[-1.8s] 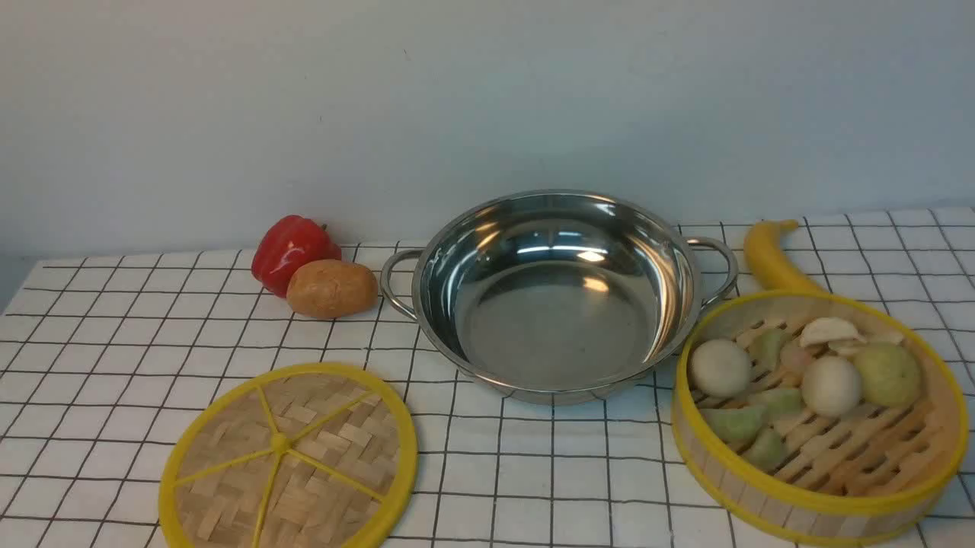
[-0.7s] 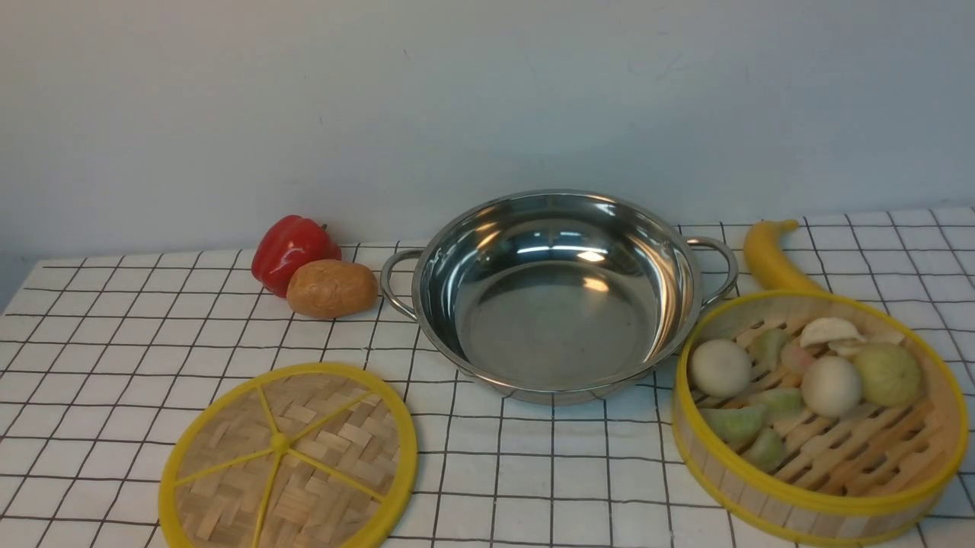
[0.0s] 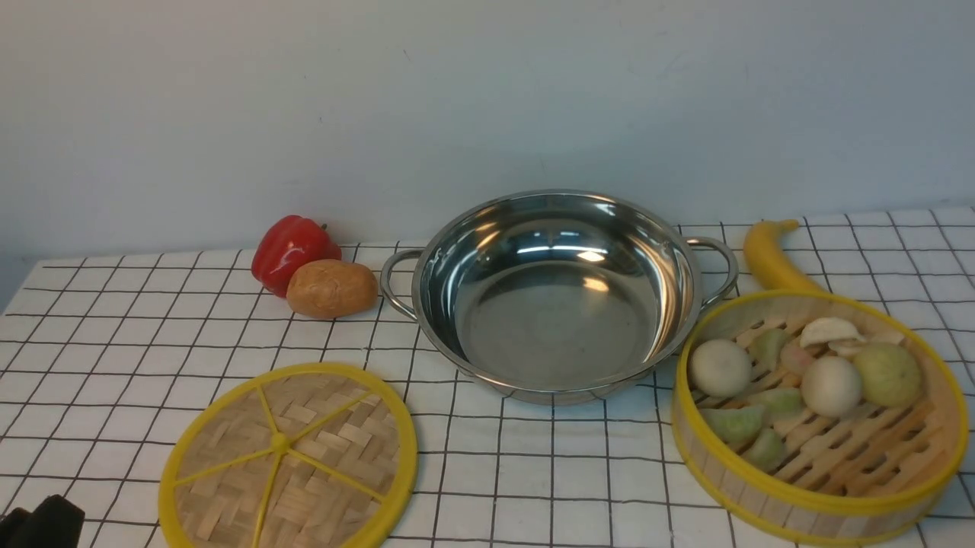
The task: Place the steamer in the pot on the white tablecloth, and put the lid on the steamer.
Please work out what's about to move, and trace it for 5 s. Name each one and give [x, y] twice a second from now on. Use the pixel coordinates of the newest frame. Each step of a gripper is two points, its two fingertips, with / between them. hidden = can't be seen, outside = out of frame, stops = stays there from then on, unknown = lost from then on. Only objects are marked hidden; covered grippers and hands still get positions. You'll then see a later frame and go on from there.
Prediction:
yellow-rimmed bamboo steamer with food: [820, 417] [820, 417] [820, 417] [820, 417] [820, 417] [820, 417] [820, 417] [833, 435] [873, 474] [738, 332] [619, 275]
robot's left gripper: [36, 525]/[68, 515] outside/[16, 475] outside [55, 396]/[97, 388] [149, 466]/[187, 466] [172, 468]/[208, 468] stops
robot's right gripper: outside outside outside outside outside [973, 417]/outside [944, 420]/outside [955, 452]/[966, 456] outside [904, 311]/[912, 312] [647, 193]/[654, 192]

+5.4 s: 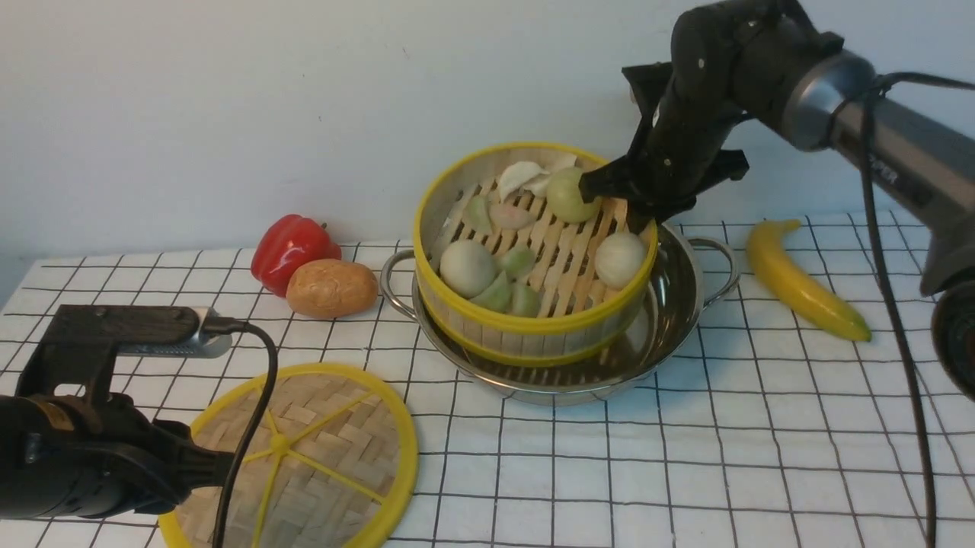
yellow-rimmed bamboo steamer with food: [536, 256] [546, 278] [552, 286] stops
yellow-rimmed woven bamboo lid: [288, 463] [288, 463] [288, 463] [288, 463] [288, 463] [288, 463] [289, 462] [289, 461] [303, 354] [452, 238] [549, 253]
robot's left gripper: [173, 467]/[209, 468] [174, 467]/[209, 468] [174, 467]/[209, 468] [174, 467]/[209, 467] [187, 421]/[222, 420] [266, 416]/[296, 418] [276, 434]/[304, 437] [283, 448]/[301, 451] [220, 312]/[236, 316] [504, 208]/[518, 216] [549, 234]/[561, 241]
robot's right gripper: [630, 226]/[636, 226] [639, 248]/[645, 247] [644, 265]/[650, 264] [617, 264]/[650, 262] [625, 100]/[684, 96] outside outside outside outside outside outside

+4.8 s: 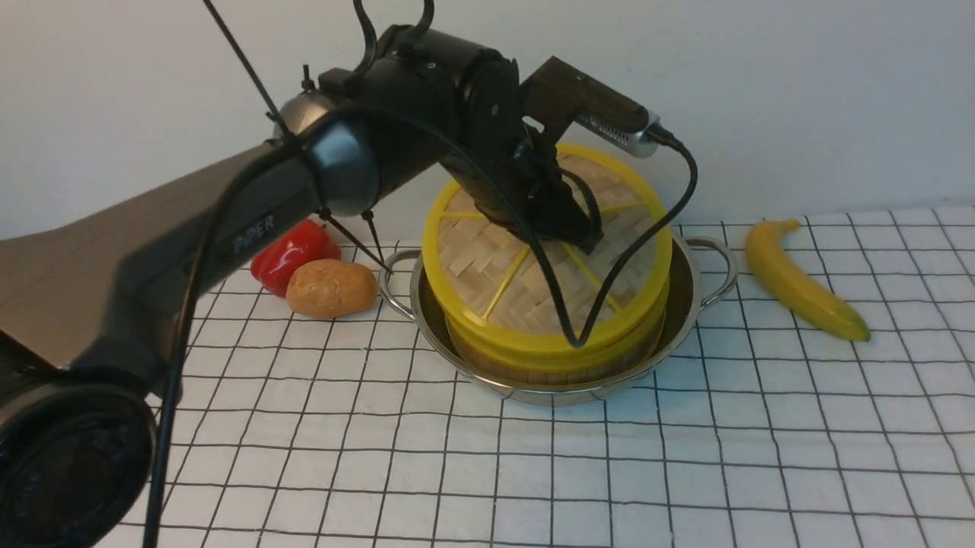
yellow-rimmed woven bamboo lid: [547, 250] [553, 259] [551, 272] stops
robot's left gripper: [546, 224]/[559, 232] [552, 234]/[564, 242] [548, 244]/[560, 252] [548, 241]/[560, 249] [549, 238]/[562, 246] [550, 246]/[562, 253] [538, 237]/[565, 255] [415, 121]/[476, 159] [262, 13]/[262, 13] [77, 319]/[77, 319] [24, 495]/[26, 496]

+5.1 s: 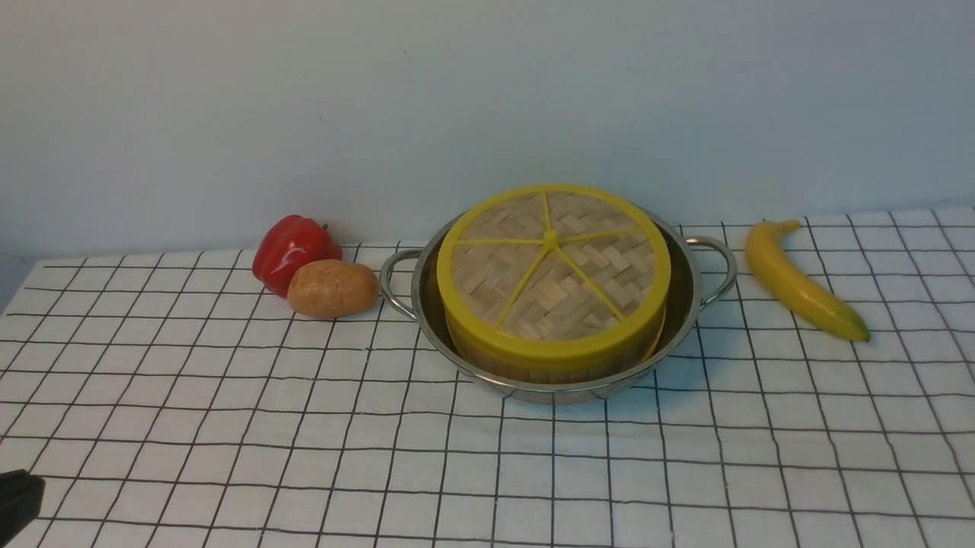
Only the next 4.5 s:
robot's left gripper: [24, 496]/[26, 497] [19, 496]/[23, 498] outside outside outside outside outside/[28, 546] stops

